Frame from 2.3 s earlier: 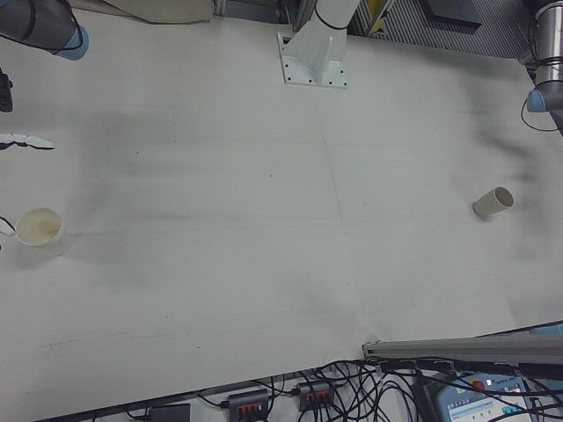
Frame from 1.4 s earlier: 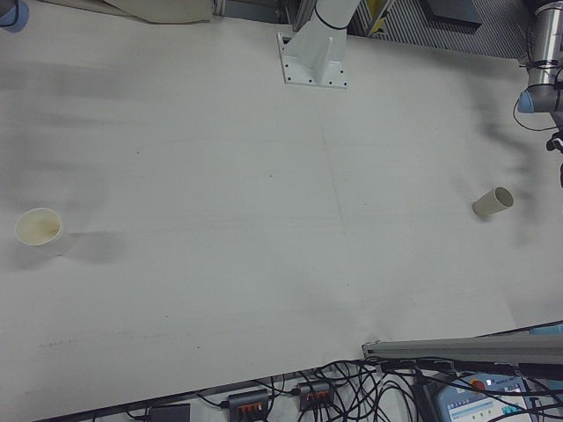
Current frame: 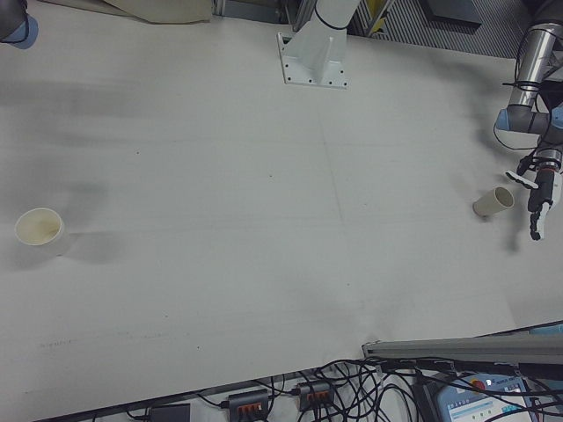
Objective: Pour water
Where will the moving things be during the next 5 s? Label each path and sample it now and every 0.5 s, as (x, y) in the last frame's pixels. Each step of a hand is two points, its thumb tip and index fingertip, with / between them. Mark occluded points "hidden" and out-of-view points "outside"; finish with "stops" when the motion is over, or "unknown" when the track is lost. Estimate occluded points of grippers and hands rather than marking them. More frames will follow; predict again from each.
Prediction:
beige paper cup: (493, 202) (493, 202) (493, 202) (493, 202) (493, 202) (493, 201) (494, 200) (497, 200) (500, 200) (503, 201) (506, 202)
right robot hand: (506, 173)/(538, 229) (496, 175)/(523, 229) (492, 174)/(515, 228) (488, 173)/(508, 227) (486, 173)/(501, 221) (486, 173)/(495, 212) (486, 174)/(492, 206) (489, 180)/(495, 206) (492, 185)/(498, 206) (495, 188)/(503, 207) (499, 189)/(507, 208)

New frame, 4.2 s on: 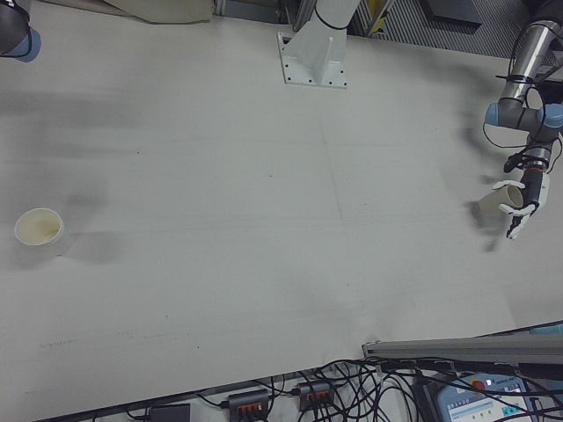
white paper cup: (43, 231) (43, 231) (44, 231) (49, 231) (55, 226) (43, 215) (49, 205) (195, 197) (340, 188) (392, 173) (388, 166)
beige paper cup: (501, 200) (504, 201) (508, 202) (510, 202) (510, 201) (510, 199) (507, 197) (482, 193) (457, 190) (439, 183) (434, 180)
left robot hand: outside outside outside (80, 210)/(51, 281) (85, 219)/(73, 266) (71, 219)/(60, 252) (74, 216)/(66, 239) (207, 203)/(213, 235) (340, 189)/(360, 232) (393, 174)/(411, 205) (392, 168)/(404, 190)
right robot hand: (493, 187)/(500, 206) (497, 189)/(504, 207) (500, 190)/(509, 209) (503, 191)/(512, 210) (503, 190)/(512, 209) (502, 187)/(511, 207) (498, 184)/(508, 204) (472, 179)/(479, 200) (446, 174)/(451, 196) (431, 168)/(431, 192) (428, 166)/(425, 190)

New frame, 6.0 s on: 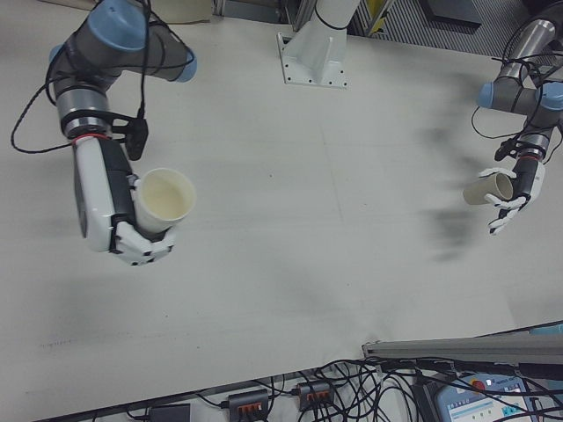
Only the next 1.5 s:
white paper cup: (165, 200) (18, 242) (2, 255) (3, 255)
beige paper cup: (488, 189) (506, 184) (514, 183) (513, 185)
left robot hand: (178, 209)/(174, 235) (48, 227)/(54, 235) (16, 236)/(27, 248) (17, 236)/(27, 249)
right robot hand: (479, 175)/(485, 196) (496, 171)/(505, 190) (501, 170)/(512, 187) (500, 172)/(510, 189)

